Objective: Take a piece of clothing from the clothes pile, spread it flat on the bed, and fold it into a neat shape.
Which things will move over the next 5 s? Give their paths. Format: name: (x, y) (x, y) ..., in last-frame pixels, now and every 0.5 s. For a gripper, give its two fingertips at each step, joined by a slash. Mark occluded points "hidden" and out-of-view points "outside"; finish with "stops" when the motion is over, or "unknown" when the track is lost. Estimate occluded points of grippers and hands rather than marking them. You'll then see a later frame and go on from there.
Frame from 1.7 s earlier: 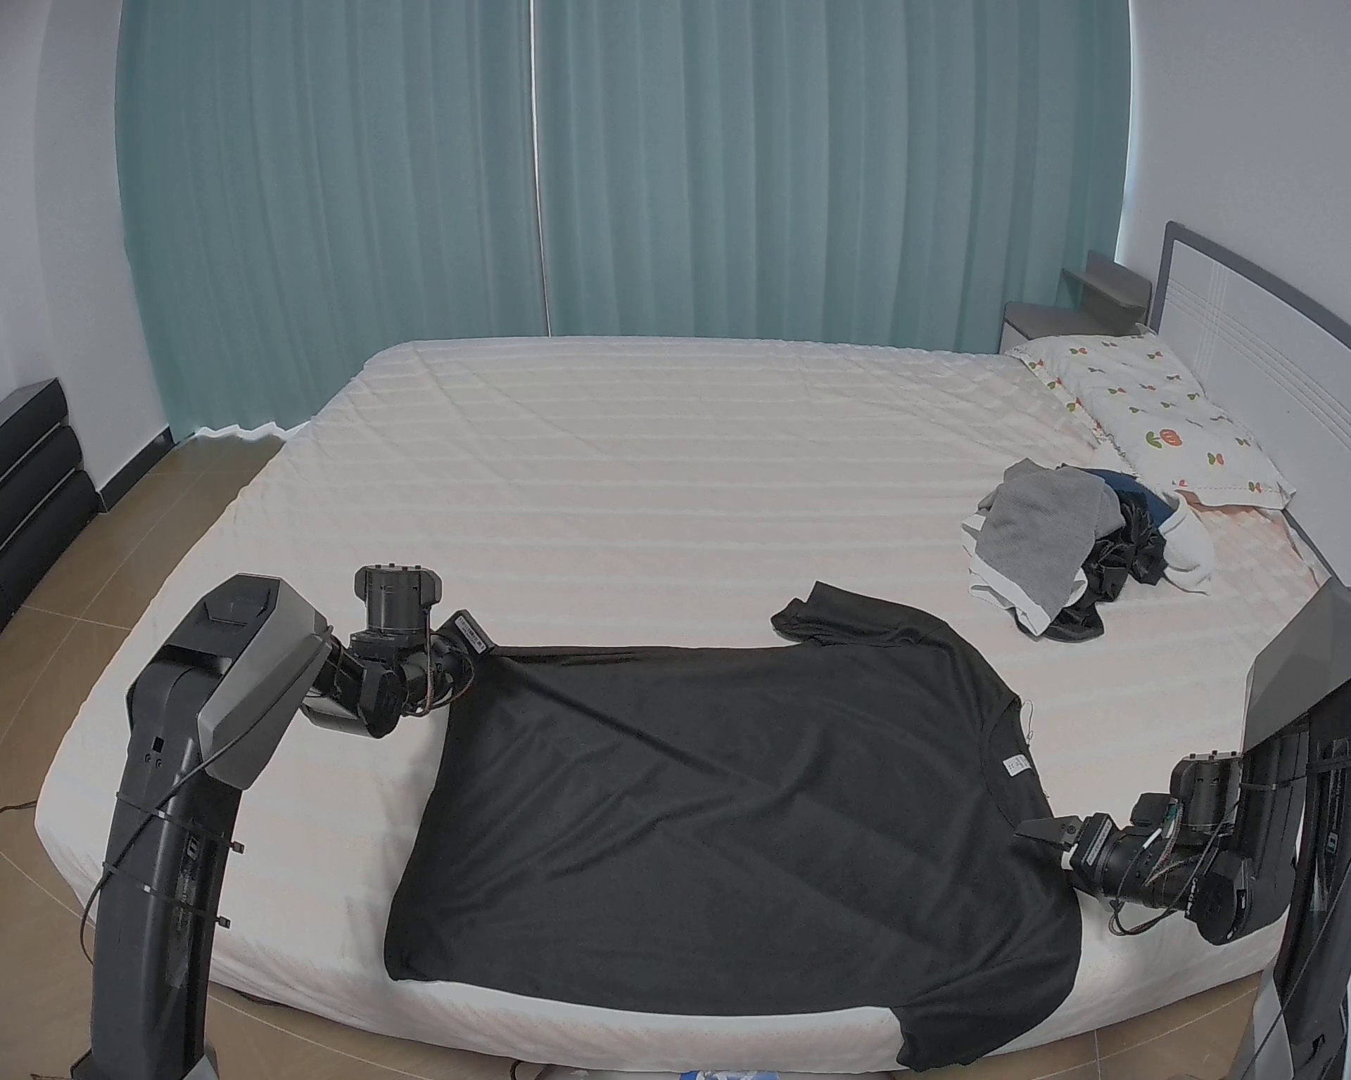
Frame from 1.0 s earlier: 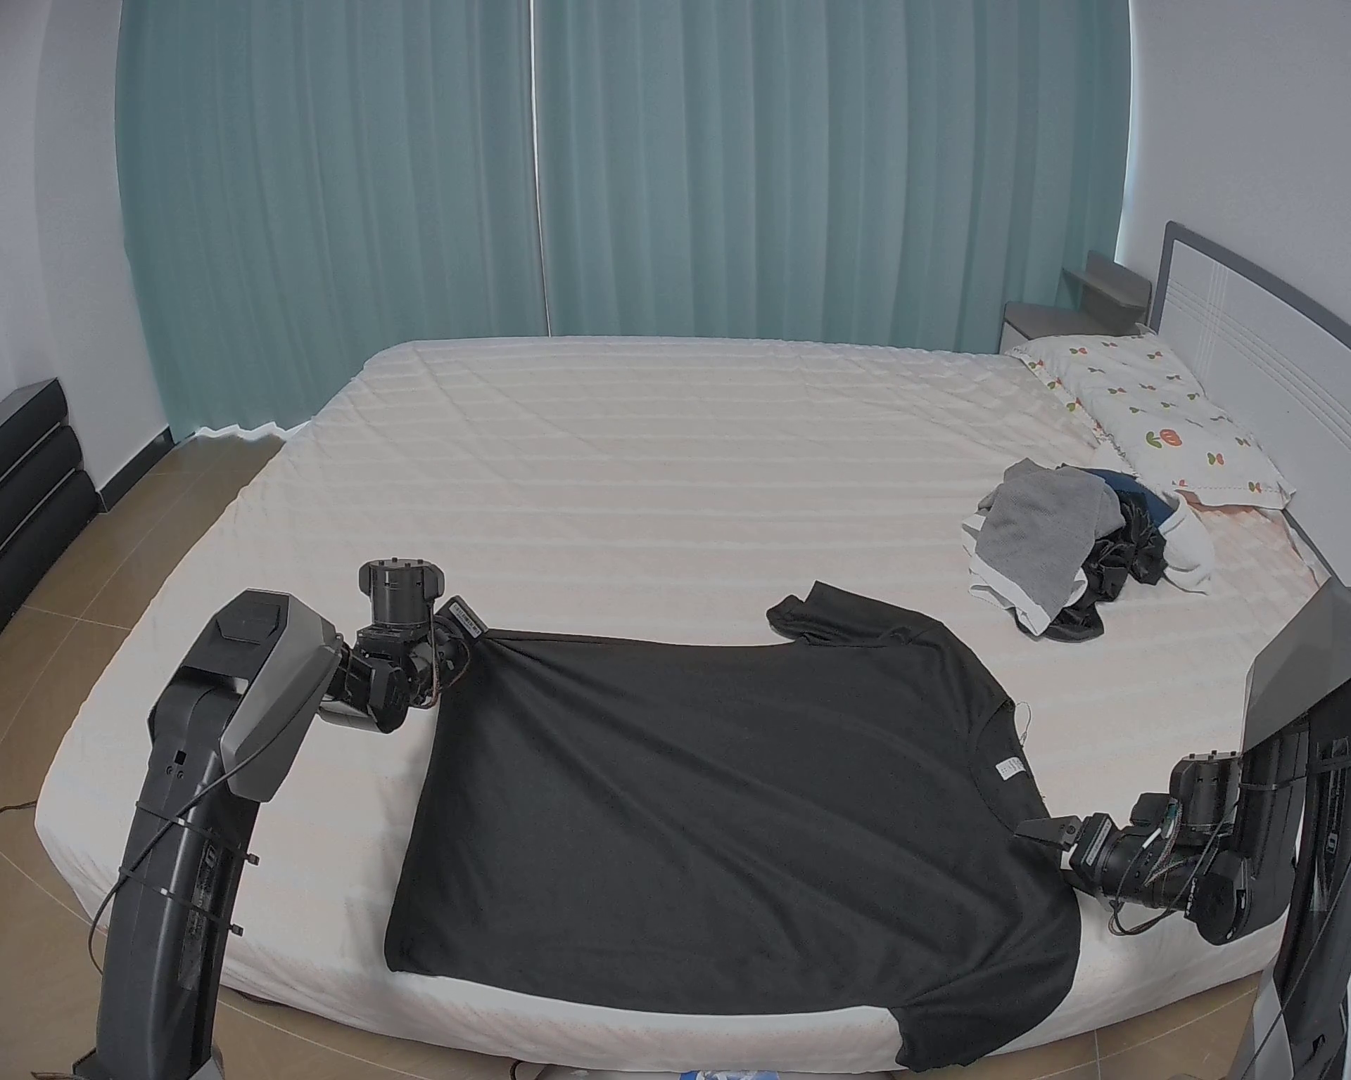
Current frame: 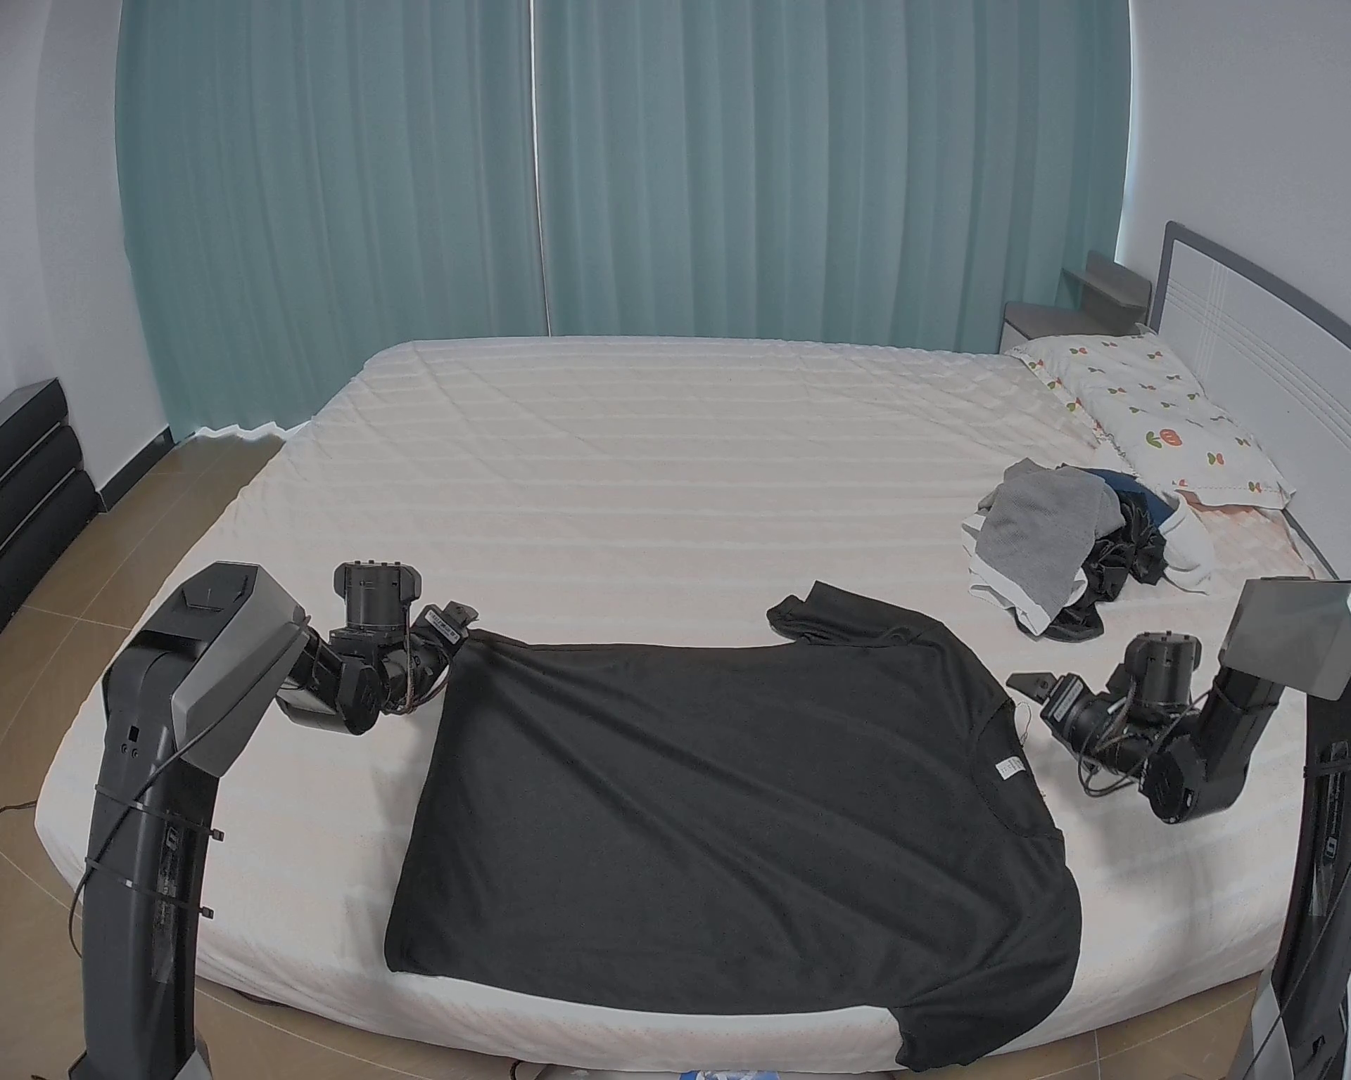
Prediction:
black t-shirt: (739, 823) (740, 823) (740, 823) (741, 823) (741, 823) (741, 823) (741, 788) (741, 753) stops
robot's left gripper: (427, 677)/(472, 615) (427, 686)/(471, 622) (429, 688)/(474, 625) (429, 687)/(475, 624) (429, 685)/(475, 623) (422, 664)/(470, 597) (410, 768)/(469, 700) (424, 827)/(496, 776) (404, 836)/(481, 802) (410, 851)/(487, 821) (422, 852)/(499, 825)
robot's right gripper: (1014, 676)/(1057, 726) (975, 624)/(1019, 672) (960, 643)/(988, 672) (993, 646)/(995, 649) (979, 625)/(1013, 664) (1007, 651)/(1050, 702) (1048, 739)/(1089, 793) (1056, 793)/(1091, 844) (1050, 809)/(1085, 860) (1042, 819)/(1077, 868) (1041, 819)/(1077, 868)

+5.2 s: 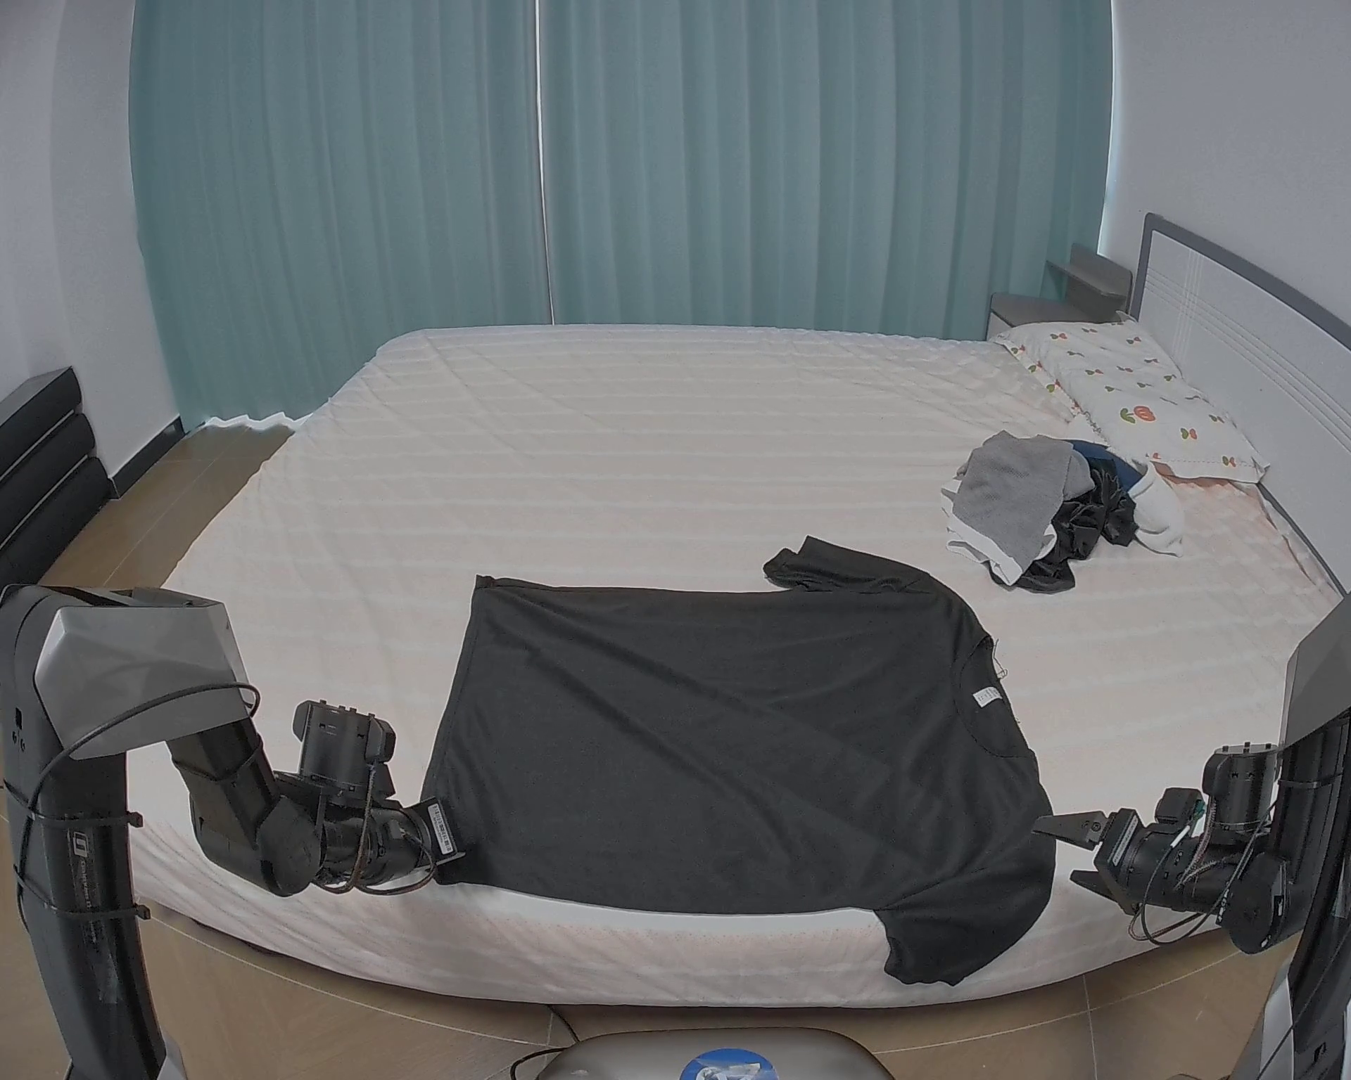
robot's right gripper: (1041, 819)/(1077, 868) (1038, 828)/(1078, 871) (1016, 805)/(1061, 842) (1005, 804)/(1053, 834) (1013, 810)/(1063, 838) (1032, 791)/(1035, 793) (1025, 726)/(1027, 728) (999, 728)/(1050, 756) (1022, 783)/(1070, 809) (990, 829)/(1041, 845) (971, 834)/(1025, 847)

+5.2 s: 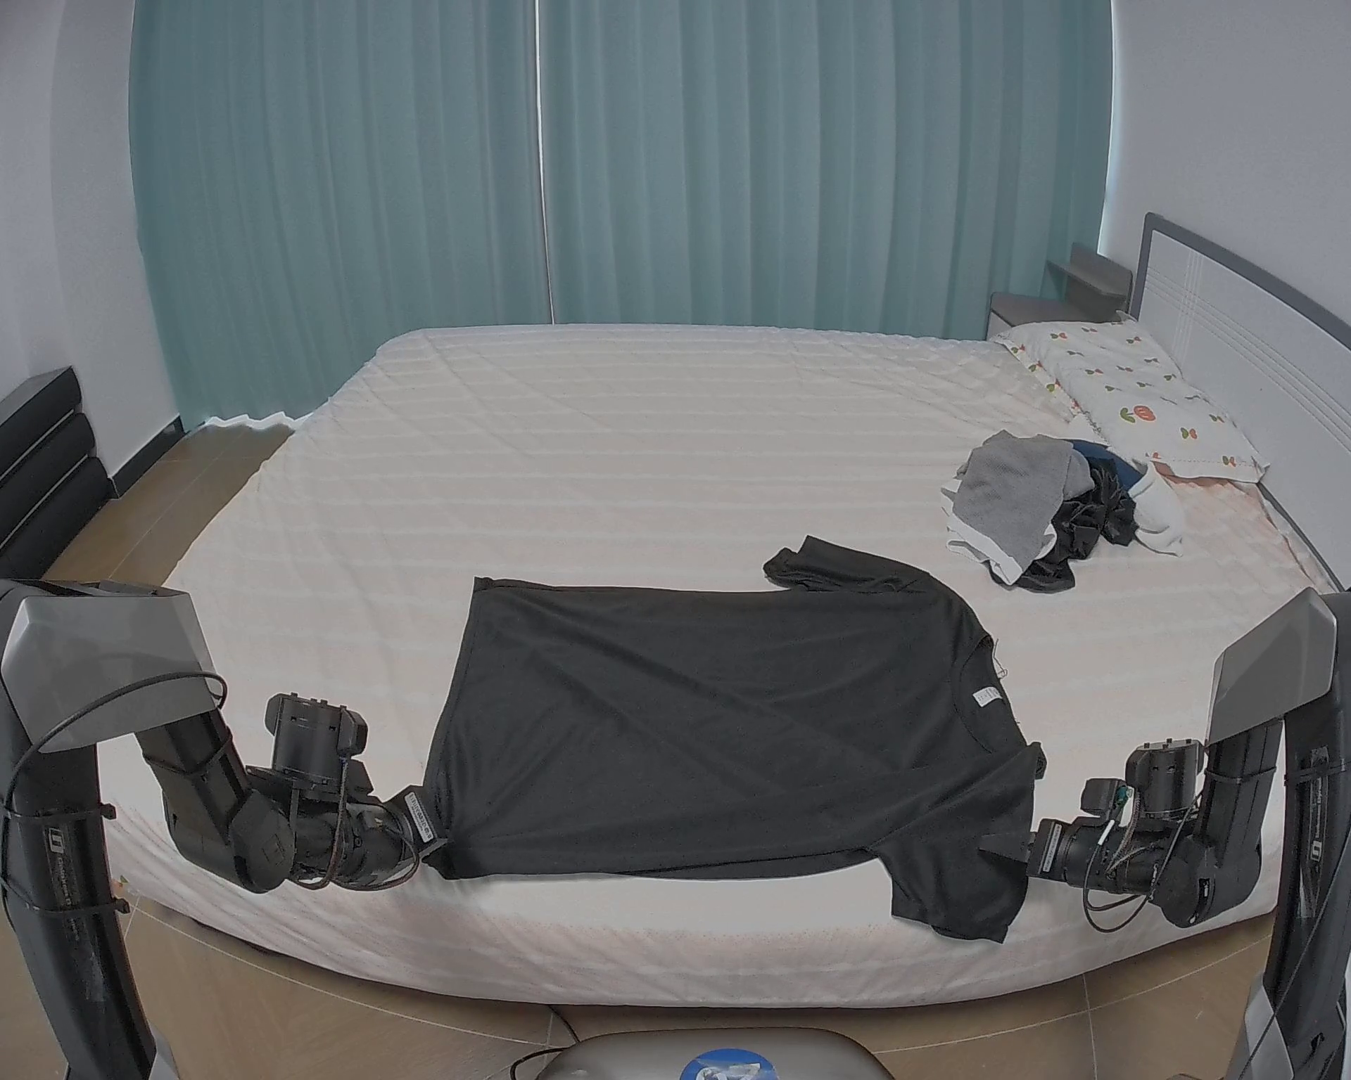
black t-shirt: (739, 730) (739, 736) (739, 742) (736, 756) (738, 777) (739, 776) (740, 758) (740, 741) (737, 736) stops
robot's left gripper: (447, 839)/(450, 836) (446, 839)/(450, 836) (420, 845)/(424, 843) (409, 872)/(414, 870) (407, 904)/(412, 904) (397, 935)/(403, 935) (397, 885)/(402, 884) (402, 804)/(406, 801) (394, 790)/(398, 787) (419, 759)/(422, 755) (430, 748)/(433, 744)
robot's right gripper: (985, 834)/(1018, 842) (1029, 849)/(1032, 850) (1041, 883)/(1044, 883) (1048, 910)/(1051, 910) (1062, 942)/(1065, 942) (1073, 949)/(1076, 949) (1079, 886)/(1082, 886) (1060, 804)/(1063, 805) (1041, 768)/(1044, 769) (1031, 750)/(1034, 751) (1017, 738)/(1020, 739)

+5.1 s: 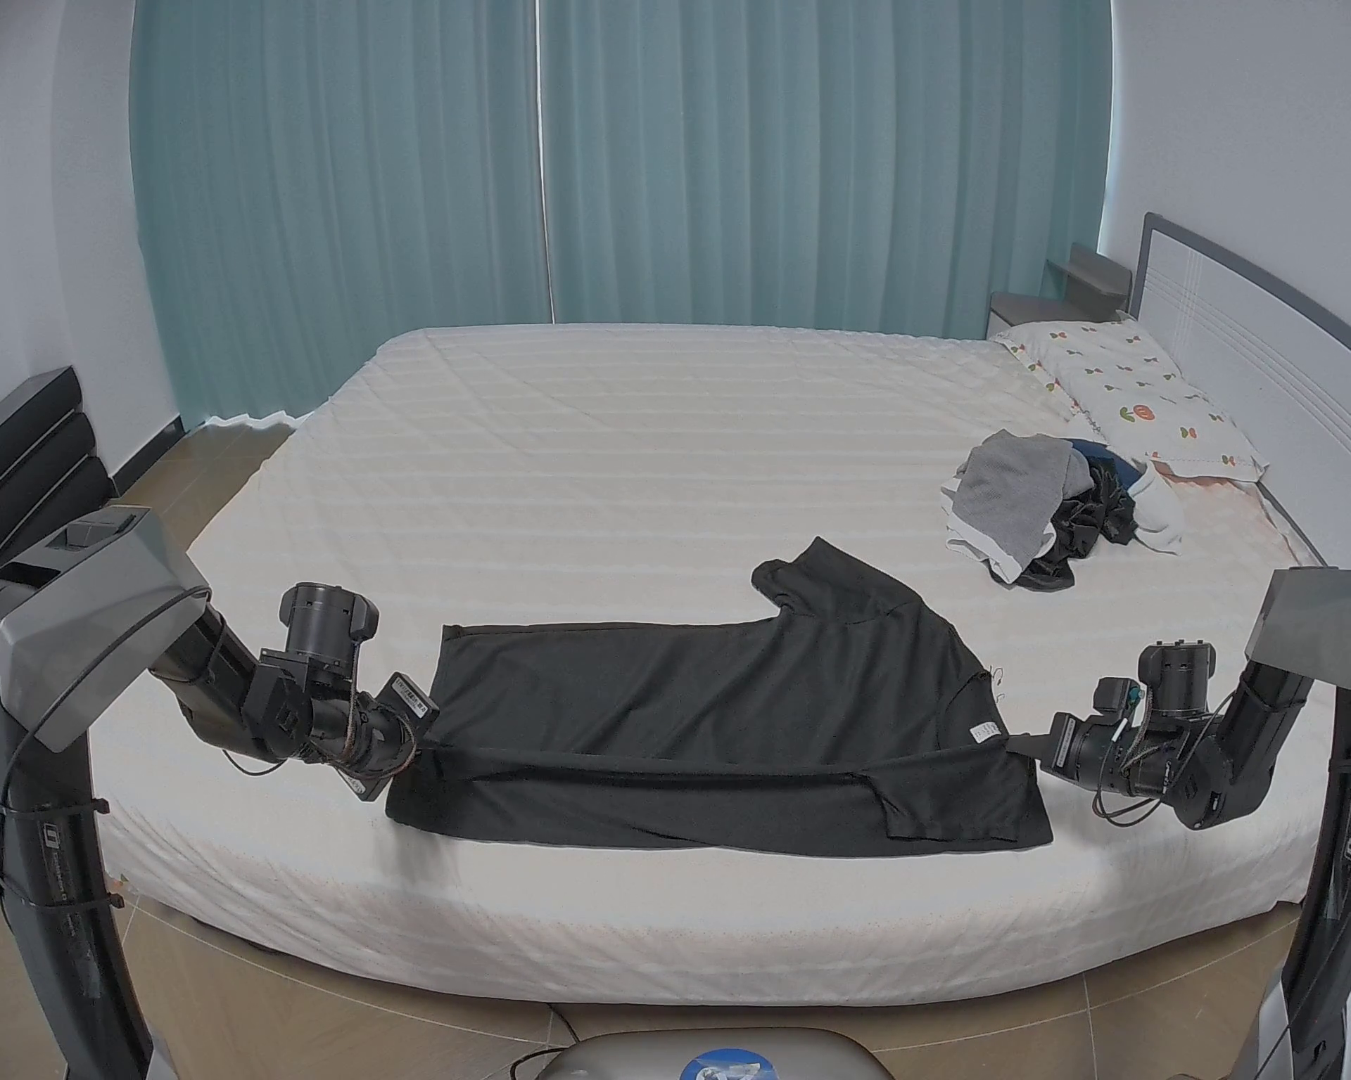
black t-shirt: (735, 730) (735, 728) (735, 728) (735, 728) (736, 764) (737, 793) stops
robot's left gripper: (430, 745)/(433, 741) (435, 742)/(438, 738) (412, 780)/(466, 709) (387, 784)/(437, 709) (387, 803)/(438, 726) (398, 859)/(472, 804) (394, 885)/(477, 841) (419, 869)/(456, 849) (425, 837)/(429, 834) (405, 780)/(408, 776) (404, 777)/(407, 772)
robot's right gripper: (1015, 737)/(1017, 738) (1004, 734)/(1007, 736) (979, 722)/(1023, 754) (1015, 721)/(1054, 771) (1021, 722)/(1057, 778) (1019, 727)/(1055, 782) (1018, 730)/(1055, 785) (1013, 738)/(1052, 791) (1014, 738)/(1052, 791) (1011, 742)/(1050, 795) (1001, 750)/(1046, 796)

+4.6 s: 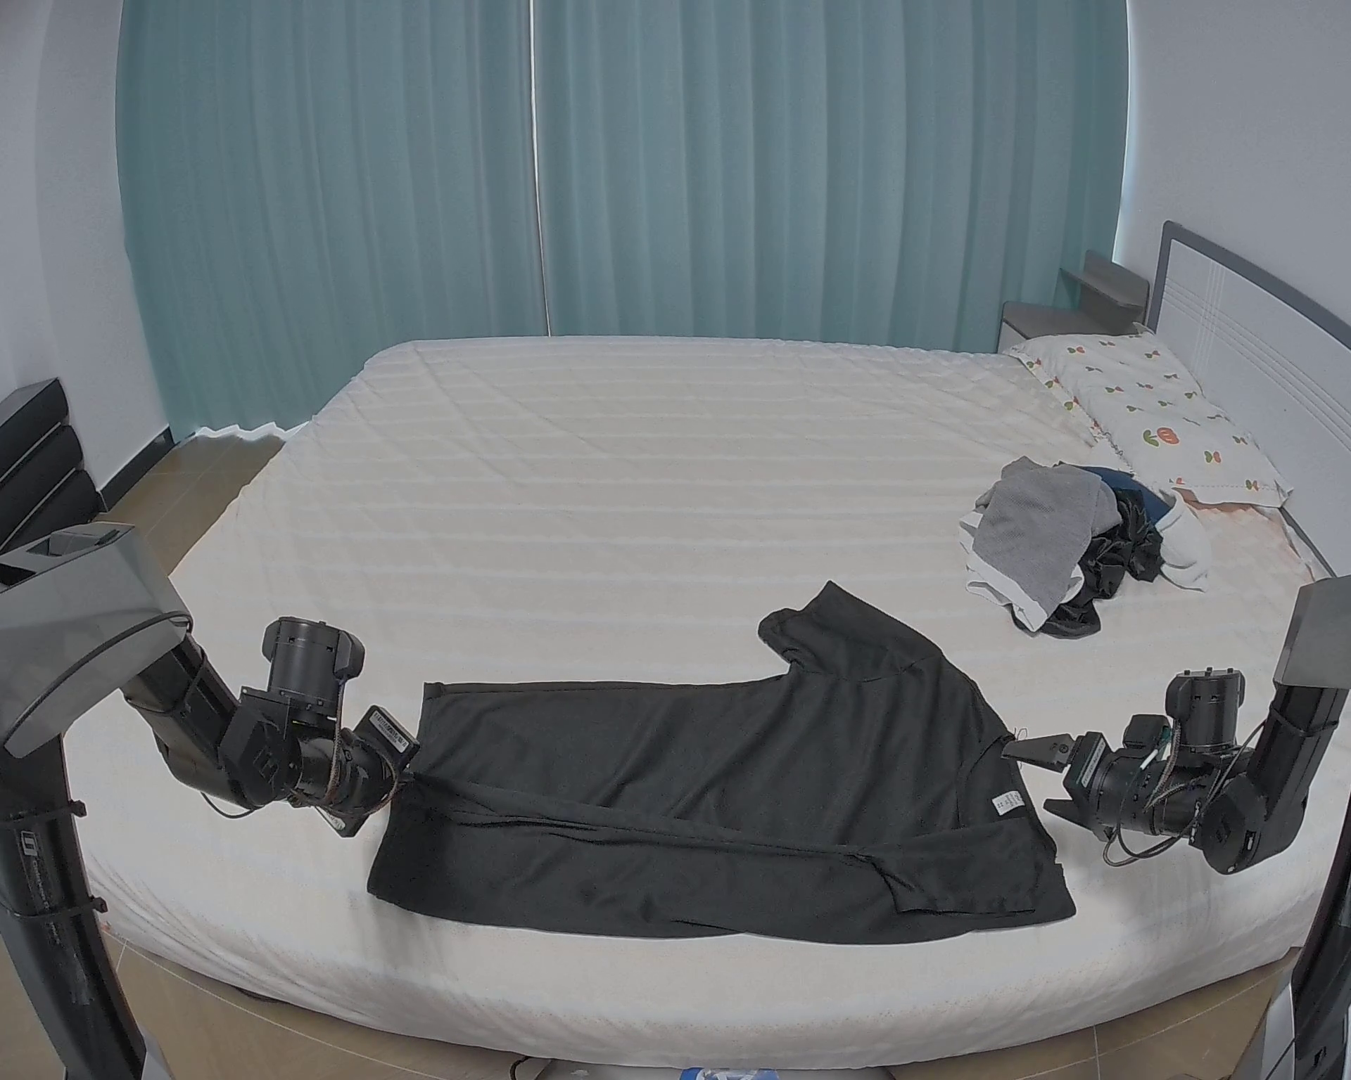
robot's left gripper: (406, 777)/(410, 773) (402, 777)/(405, 773) (402, 782)/(405, 778) (402, 783)/(404, 779) (393, 783)/(396, 779) (370, 799)/(374, 795) (348, 820)/(353, 818) (335, 838)/(340, 835) (357, 802)/(361, 799) (384, 799)/(388, 796) (397, 798)/(401, 795)
robot's right gripper: (1010, 744)/(1049, 796) (996, 757)/(1043, 799) (978, 782)/(1028, 815) (1005, 805)/(1008, 807) (1030, 784)/(1032, 786) (1061, 754)/(1063, 756) (1084, 739)/(1086, 741) (1082, 763)/(1085, 765) (1066, 761)/(1068, 762) (1043, 756)/(1046, 758) (1027, 766)/(1030, 767)

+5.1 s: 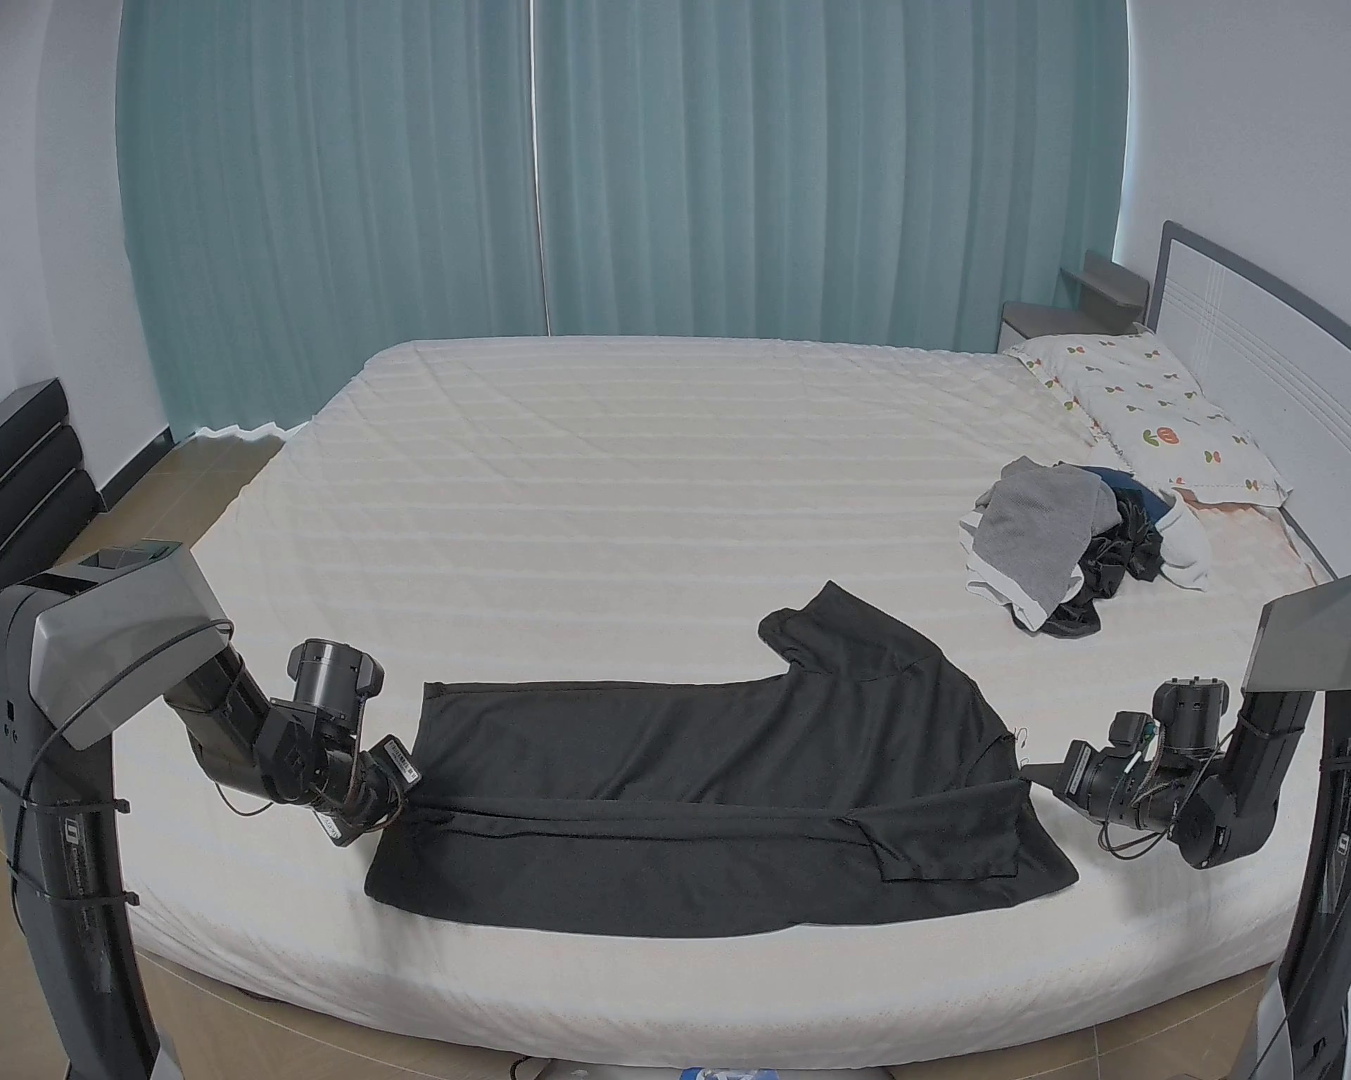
robot's left gripper: (399, 801)/(403, 798) (374, 828)/(434, 780) (361, 807)/(424, 747) (360, 802)/(423, 741) (361, 787)/(424, 726) (375, 723)/(444, 676) (405, 704)/(468, 661) (412, 708)/(472, 667) (423, 689)/(426, 687) stops
robot's right gripper: (1027, 764)/(1029, 766) (1003, 760)/(1037, 785) (1025, 725)/(1063, 768) (1026, 725)/(1064, 768) (1024, 725)/(1063, 768) (1022, 728)/(1061, 770) (1008, 741)/(1048, 783) (1006, 743)/(1046, 784) (1001, 718)/(1044, 759) (945, 645)/(996, 684) (909, 627)/(965, 659)

